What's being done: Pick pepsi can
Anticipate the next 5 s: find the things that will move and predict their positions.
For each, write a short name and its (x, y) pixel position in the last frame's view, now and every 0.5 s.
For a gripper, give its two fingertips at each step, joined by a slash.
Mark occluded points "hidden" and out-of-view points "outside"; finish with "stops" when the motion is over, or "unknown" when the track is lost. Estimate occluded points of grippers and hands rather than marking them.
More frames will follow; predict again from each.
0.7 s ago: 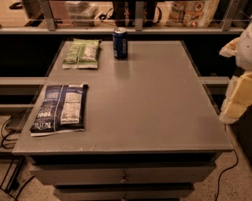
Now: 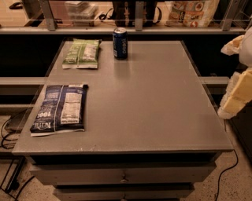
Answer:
robot gripper with yellow fingers: (221, 114)/(222, 51) (205, 100)/(218, 45) (189, 86)/(213, 39) (176, 77)/(207, 35) (169, 78)/(200, 38) (151, 75)/(180, 40) (137, 71)/(165, 40) (124, 63)/(150, 37) (118, 61)/(144, 37) (116, 60)/(141, 38) (113, 57)/(137, 39)

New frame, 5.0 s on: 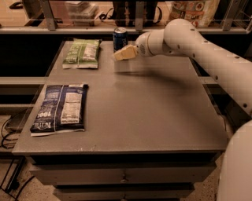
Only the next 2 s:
blue Pepsi can: (120, 44) (120, 44) (123, 39) (126, 31) (130, 24)
robot gripper with yellow fingers: (113, 57)/(137, 39) (110, 51)/(131, 37) (111, 43)/(129, 32) (115, 33)/(131, 24) (119, 23)/(133, 17)

